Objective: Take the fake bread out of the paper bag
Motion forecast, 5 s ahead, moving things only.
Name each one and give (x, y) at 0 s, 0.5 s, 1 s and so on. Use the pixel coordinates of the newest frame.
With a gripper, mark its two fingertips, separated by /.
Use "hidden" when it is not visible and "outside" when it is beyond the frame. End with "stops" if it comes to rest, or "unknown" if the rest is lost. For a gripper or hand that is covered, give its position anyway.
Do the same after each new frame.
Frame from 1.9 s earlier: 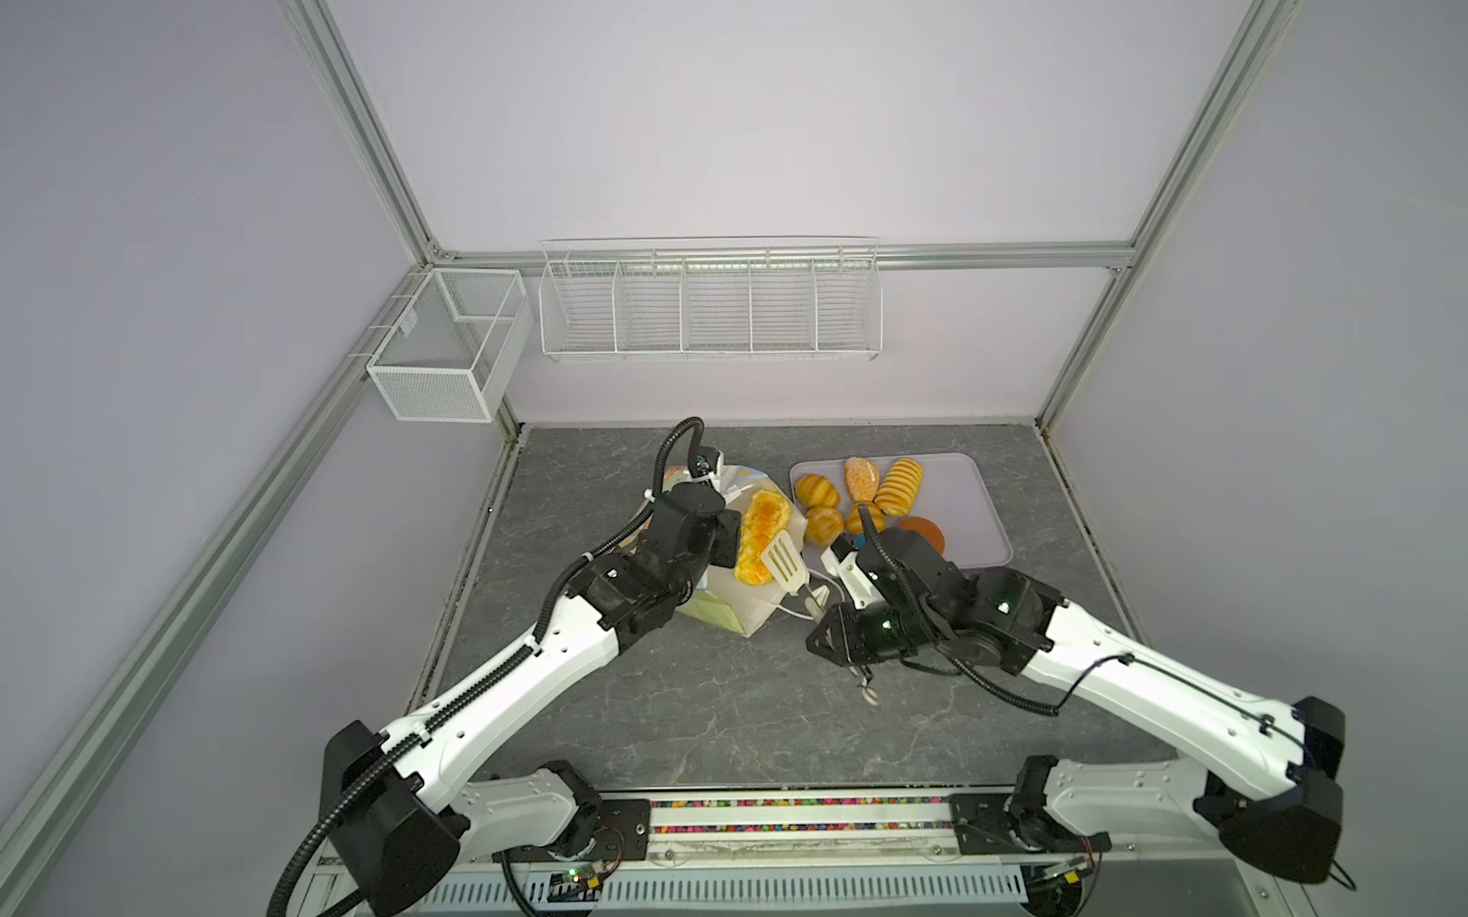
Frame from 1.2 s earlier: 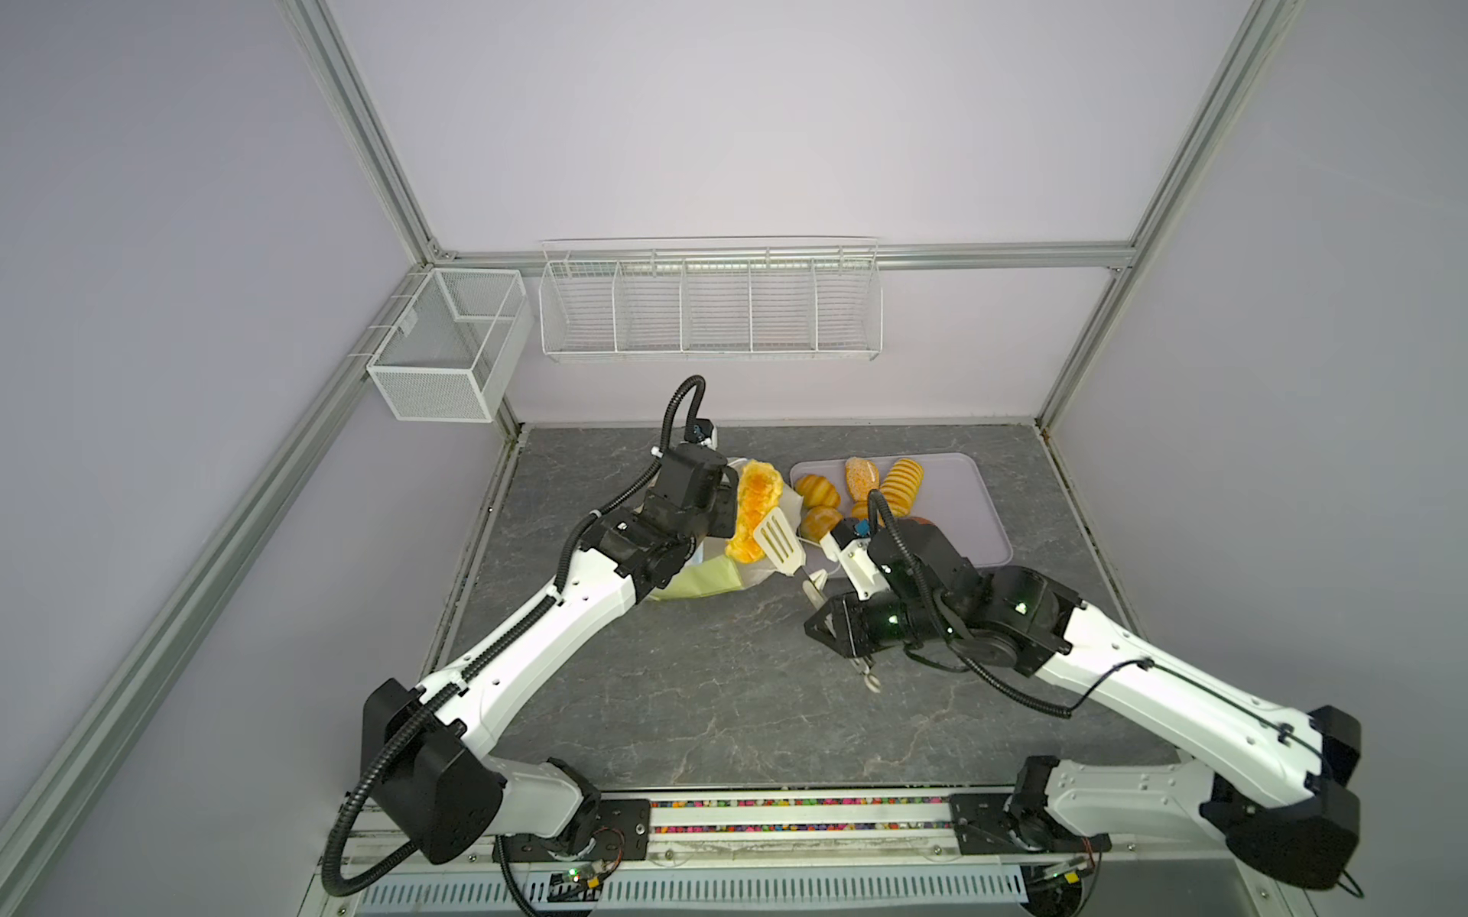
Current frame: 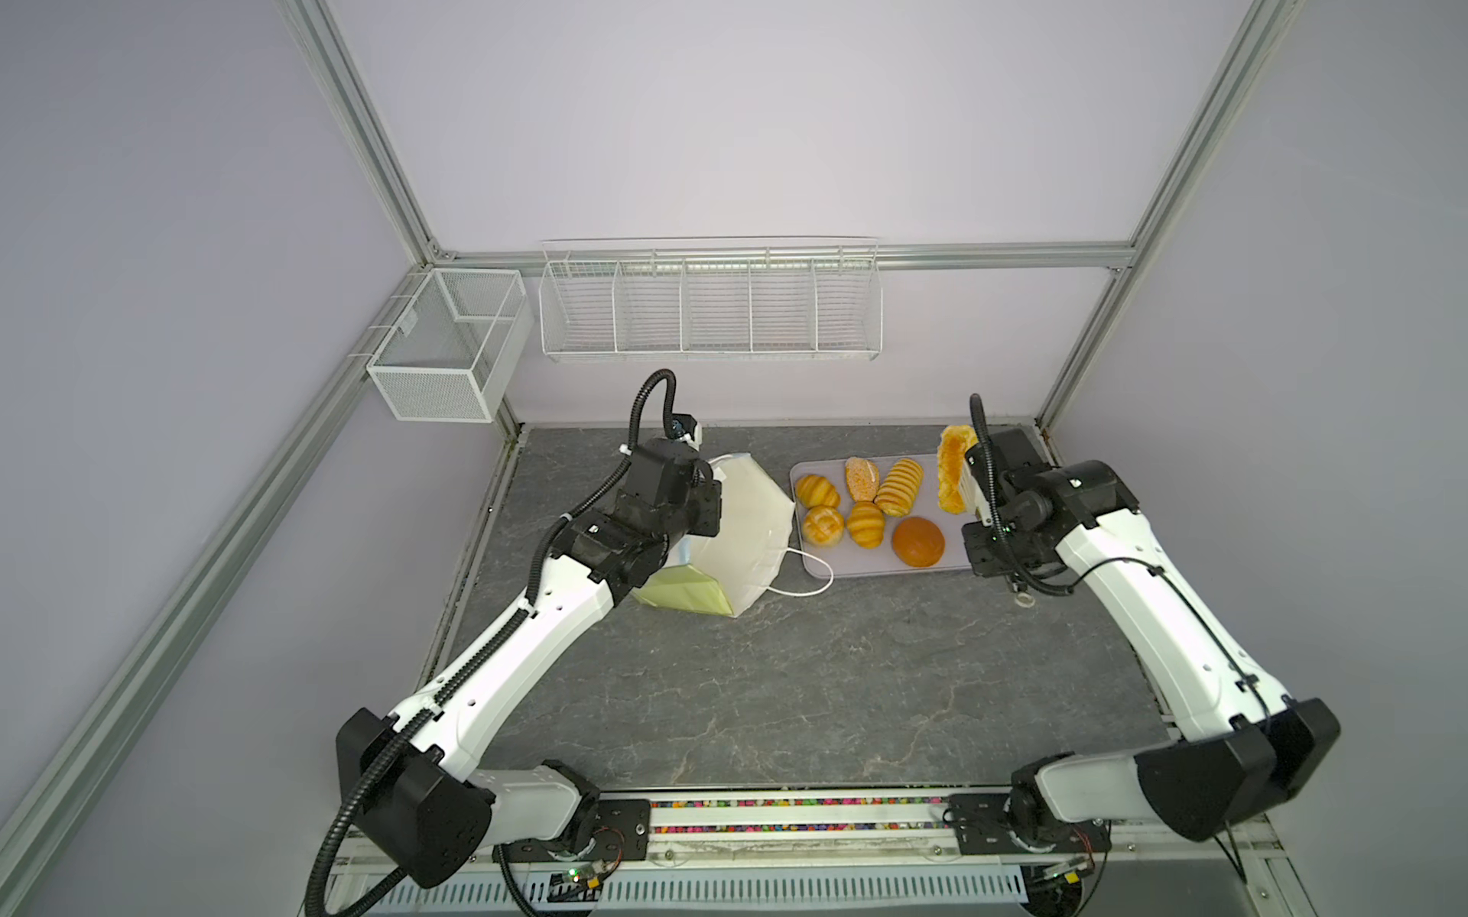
long ridged bread loaf: (957, 468) (973, 481) hidden hidden hidden hidden hidden hidden (945, 504) stops
green and white paper bag: (718, 536) (716, 543) (706, 568) (703, 570) (702, 568) (702, 566) (685, 549) (705, 519) (718, 492) stops
white-tipped metal tongs: (991, 525) (1000, 514) (990, 507) (968, 510) (946, 513) (934, 511) (941, 505) (956, 523) (961, 541) (951, 547) (936, 560)
robot's left gripper: (702, 487)/(704, 488) (700, 509)/(703, 510) (686, 517)/(689, 517) (680, 519)/(682, 520) (679, 520)/(682, 520) (679, 520)/(682, 520) (664, 506)/(667, 506) (673, 463)/(676, 463) (694, 436)/(697, 435) (667, 442)/(689, 429) (649, 434)/(681, 423)
robot's right gripper: (990, 559)/(1002, 556) (1011, 547)/(1022, 543) (1025, 537)/(1034, 531) (1010, 543)/(1018, 536) (966, 554)/(982, 541) (956, 548)/(971, 537) (960, 527)/(970, 520) (970, 545)/(982, 540) (965, 567)/(976, 563) (950, 574)/(961, 570) (932, 582)/(942, 578)

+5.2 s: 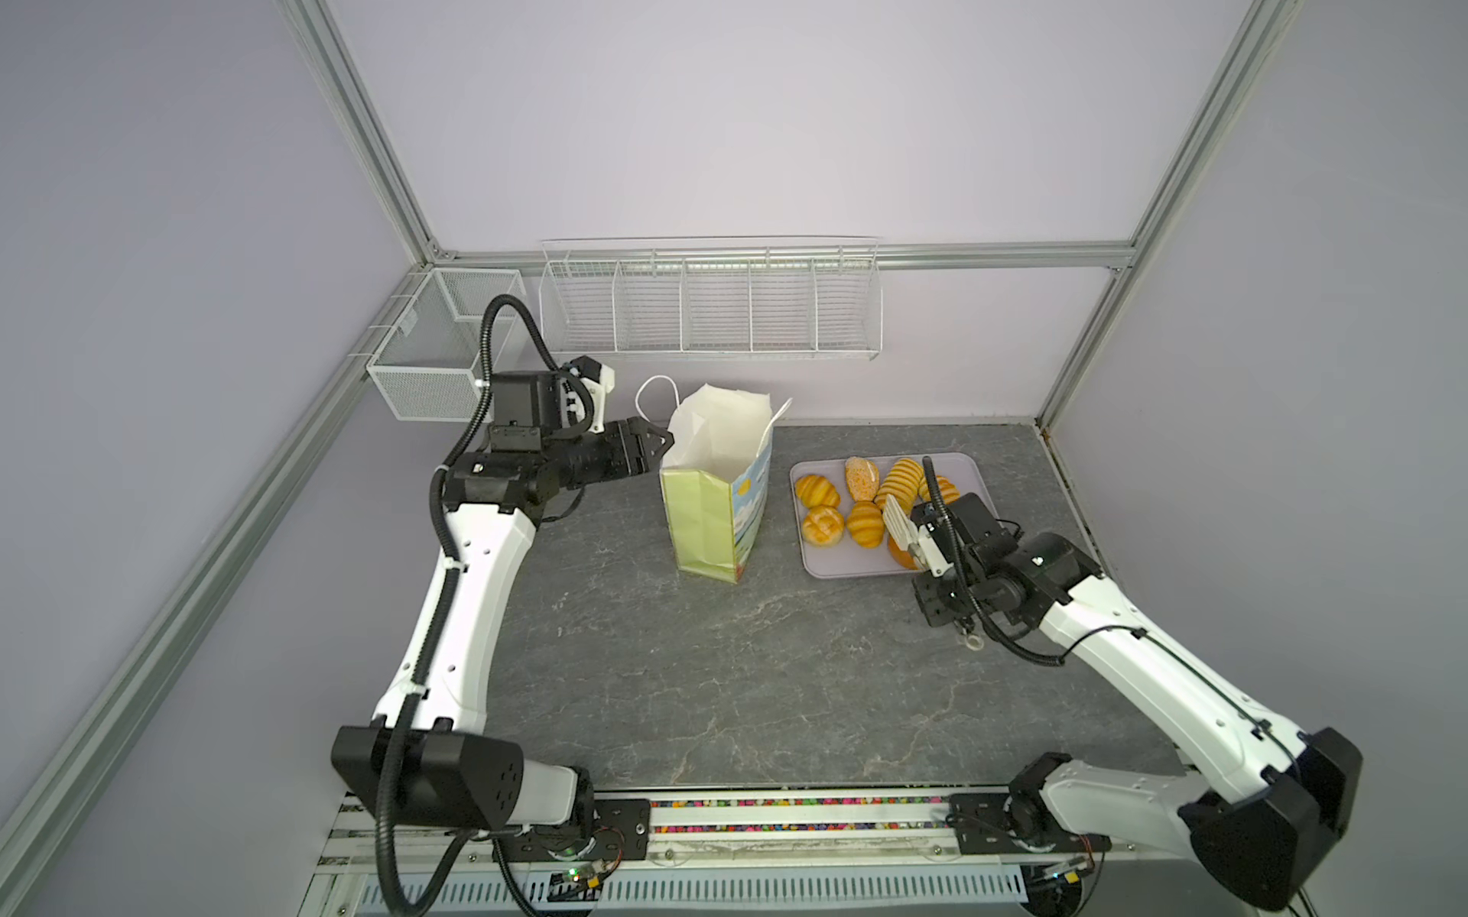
white-tipped metal tongs: (929, 569) (884, 617) (831, 664) (812, 674) (794, 683) stops
robot's left gripper: (637, 449)/(672, 440) (592, 529)/(633, 525) (587, 614)/(624, 601) (587, 609)/(624, 596) (584, 608)/(622, 594) (547, 566)/(598, 551) (542, 534)/(608, 522) (553, 570)/(616, 562) (548, 560)/(608, 548) (545, 543)/(603, 530) (550, 546)/(608, 533)
robot's right gripper: (925, 596)/(936, 592) (888, 639)/(898, 635) (835, 699)/(845, 694) (789, 710)/(820, 696) (797, 692)/(836, 674) (847, 599)/(903, 579) (934, 535)/(993, 532) (978, 550)/(1032, 558) (970, 548)/(1022, 554) stops

